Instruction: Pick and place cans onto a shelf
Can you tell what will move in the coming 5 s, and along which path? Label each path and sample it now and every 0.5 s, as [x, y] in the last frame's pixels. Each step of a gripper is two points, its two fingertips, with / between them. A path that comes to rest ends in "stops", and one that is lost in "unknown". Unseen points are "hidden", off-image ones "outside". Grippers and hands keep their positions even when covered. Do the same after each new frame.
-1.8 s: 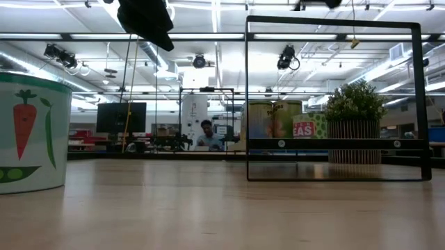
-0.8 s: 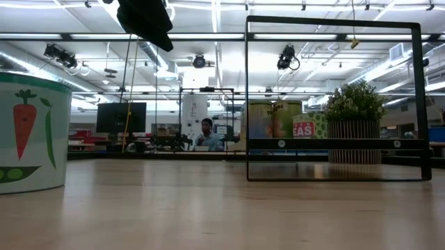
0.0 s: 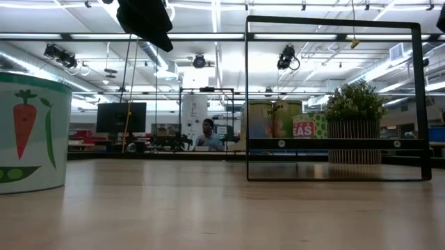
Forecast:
red and white tomato can: hidden hidden hidden [247, 51] [258, 112] [265, 125] [266, 129] stops
robot's left gripper: [170, 50]/[169, 30] [170, 50]/[169, 30] [174, 49]/[172, 33] [172, 51]/[167, 39] [167, 54]/[162, 44] stops
robot's right gripper: outside outside outside [248, 53]/[247, 60] [259, 111]/[257, 112] [267, 122]/[265, 120] [266, 109]/[266, 106] [249, 93]/[246, 89] [257, 106]/[251, 99] [261, 110]/[254, 99] [264, 110]/[259, 97]

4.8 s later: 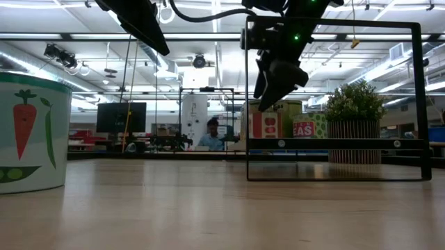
mixed vegetables can: [29, 132] [29, 132] [29, 132] [29, 132] [29, 132] [63, 133] [81, 133] [95, 126] [166, 92] [221, 81] [249, 95]
robot's left gripper: [167, 55]/[162, 43] [162, 55]/[154, 41] [111, 29]/outside outside outside [36, 145]/outside [91, 159]/[44, 159] [116, 157]/[89, 151] [173, 112]/[168, 109] [231, 94]/[231, 87] [258, 106]/[264, 97]
robot's right gripper: [262, 110]/[256, 97] [266, 107]/[262, 94] [286, 53]/[286, 53] outside outside outside outside outside outside outside outside

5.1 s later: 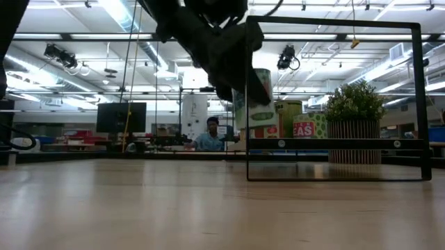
mixed vegetables can: [254, 99] [263, 108] [268, 114] [268, 114] [271, 115] [274, 116] [276, 116] [283, 117] stops
robot's left gripper: [263, 111]/[269, 101] [273, 118]/[278, 111] [274, 110]/[281, 106] [271, 76]/[275, 67] [255, 80]/[254, 87] [253, 83]/[259, 87] [266, 80]/[266, 86] [267, 88]/[271, 97] [228, 64]/[219, 59] [78, 56]/outside outside

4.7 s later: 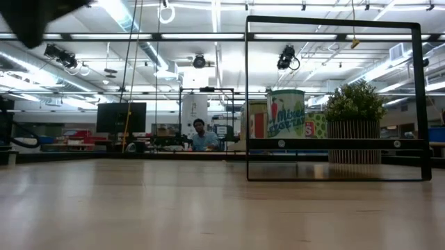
short teal tuna can: hidden hidden hidden hidden [127, 89] [220, 74] [257, 106] [261, 114] [265, 123] [267, 128] [268, 128]
robot's left gripper: [27, 48]/outside outside outside outside [155, 71]/[133, 76] [223, 79]/[217, 69] [260, 109]/[258, 102] [268, 123]/[266, 120] [269, 123]/[268, 117] [271, 105]/[264, 105] [246, 113]/[237, 121]

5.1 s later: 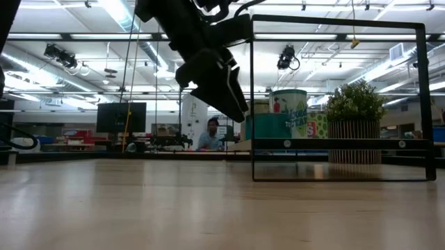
short teal tuna can: [268, 128] [281, 128] [289, 128] stops
robot's left gripper: [246, 111]/[241, 120] [252, 114]/[250, 126] [208, 98]/[203, 103] [162, 98]/[152, 98] [141, 76]/[131, 58] [128, 71]/[115, 48] [124, 72]/[112, 47] [116, 66]/[104, 45] [112, 72]/[103, 57] [107, 69]/[96, 56] [106, 70]/[96, 55]
robot's right gripper: outside outside outside/[309, 0] [324, 6]/[315, 22] [333, 13]/[324, 34] [322, 74]/[319, 85] [313, 100]/[311, 109] [303, 111]/[302, 117] [300, 104]/[300, 109] [318, 81]/[315, 90] [324, 67]/[318, 81]

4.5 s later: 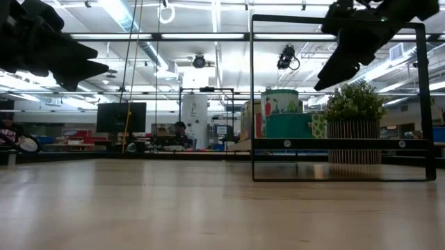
robot's right gripper: [318, 81]/[315, 90] [324, 67]/[318, 81] [331, 47]/[321, 64] [333, 63]/[327, 73] [335, 63]/[336, 77] stops

